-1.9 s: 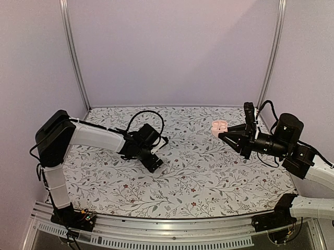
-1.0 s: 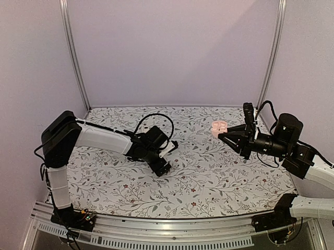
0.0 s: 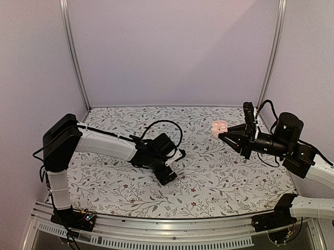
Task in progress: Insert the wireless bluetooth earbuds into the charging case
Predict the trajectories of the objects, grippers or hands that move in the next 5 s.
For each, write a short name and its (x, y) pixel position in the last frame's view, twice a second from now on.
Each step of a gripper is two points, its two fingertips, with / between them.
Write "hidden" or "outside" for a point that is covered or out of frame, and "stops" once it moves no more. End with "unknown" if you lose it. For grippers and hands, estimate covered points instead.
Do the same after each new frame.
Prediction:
robot's left gripper: (162, 163)/(173, 180) (169, 165)/(178, 181) (170, 163)/(177, 174) (170, 169)/(175, 178) (171, 172)/(174, 177) (173, 172)/(175, 176) (175, 173)/(176, 175) (173, 169)/(174, 171) (169, 145)/(171, 146) (178, 110)/(180, 112) (198, 118)/(200, 122)

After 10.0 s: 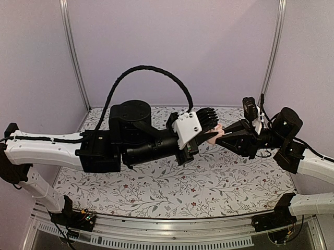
small wireless earbud: (214, 131) (213, 131) (213, 131) (212, 131) (213, 131) (213, 130) (213, 130) (213, 131) (212, 133) (211, 135) (210, 136)
robot's left gripper: (215, 129)/(216, 133) (211, 125)/(216, 136) (204, 120)/(215, 143) (203, 117)/(218, 143) (199, 112)/(215, 136) (197, 110)/(213, 132) (194, 109)/(211, 131) (189, 108)/(206, 128) (188, 111)/(200, 139) (200, 124)/(208, 154) (210, 127)/(215, 157)

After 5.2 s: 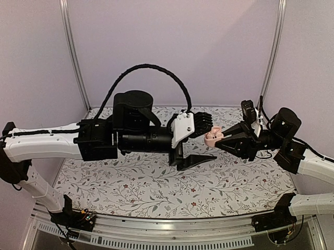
robot's left gripper: (212, 128)/(216, 159) (208, 129)/(212, 164) (201, 121)/(208, 153) (208, 126)/(214, 158) (211, 129)/(216, 162) (214, 130)/(218, 165) (217, 134)/(219, 171) (217, 135)/(220, 171) (214, 134)/(216, 159) (214, 132)/(217, 152) (203, 131)/(209, 162)

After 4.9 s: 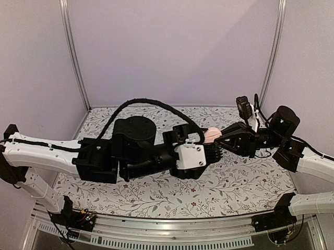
pink charging case: (212, 136) (210, 134) (206, 135) hidden hidden hidden hidden (170, 123) hidden hidden hidden
robot's left gripper: (207, 131)/(212, 161) (199, 126)/(207, 158) (201, 126)/(206, 151) (201, 127)/(205, 145) (201, 127)/(205, 146) (202, 128)/(206, 144) (200, 127)/(204, 143) (163, 118)/(170, 126) (151, 135)/(159, 138) (148, 140)/(156, 142) (142, 135)/(158, 139)
robot's right gripper: (215, 141)/(213, 138) (213, 137)/(211, 134) (208, 139)/(207, 137) (207, 140)/(206, 138) (206, 140)/(204, 138) (205, 140)/(204, 138) (208, 140)/(204, 131) (222, 117)/(225, 112) (222, 119)/(225, 114) (221, 121)/(225, 116) (222, 120)/(228, 117)

